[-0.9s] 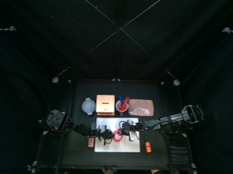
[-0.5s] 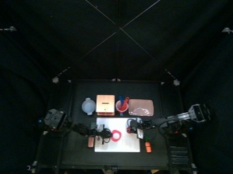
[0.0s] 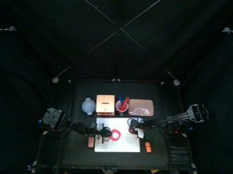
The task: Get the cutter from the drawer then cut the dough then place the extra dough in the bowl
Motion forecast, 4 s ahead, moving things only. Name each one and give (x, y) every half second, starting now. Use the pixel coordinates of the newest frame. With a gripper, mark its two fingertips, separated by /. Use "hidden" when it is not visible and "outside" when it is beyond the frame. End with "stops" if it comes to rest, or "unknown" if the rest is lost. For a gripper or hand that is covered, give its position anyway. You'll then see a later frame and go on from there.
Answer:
pink dough ring: (115, 135) (115, 135) (115, 135) (115, 136) (114, 136) (113, 127) (103, 112) (95, 107) (90, 106)
left gripper: (111, 135)/(111, 133) (113, 133)/(113, 130) (113, 136)/(114, 129) (112, 136)/(113, 131) (111, 136)/(111, 133) (111, 125)/(111, 124) (102, 110)/(101, 108) (93, 105)/(93, 103) (88, 103)/(87, 102)
right gripper: (130, 131)/(131, 128) (130, 129)/(131, 126) (130, 128)/(130, 124) (130, 128)/(130, 124) stops

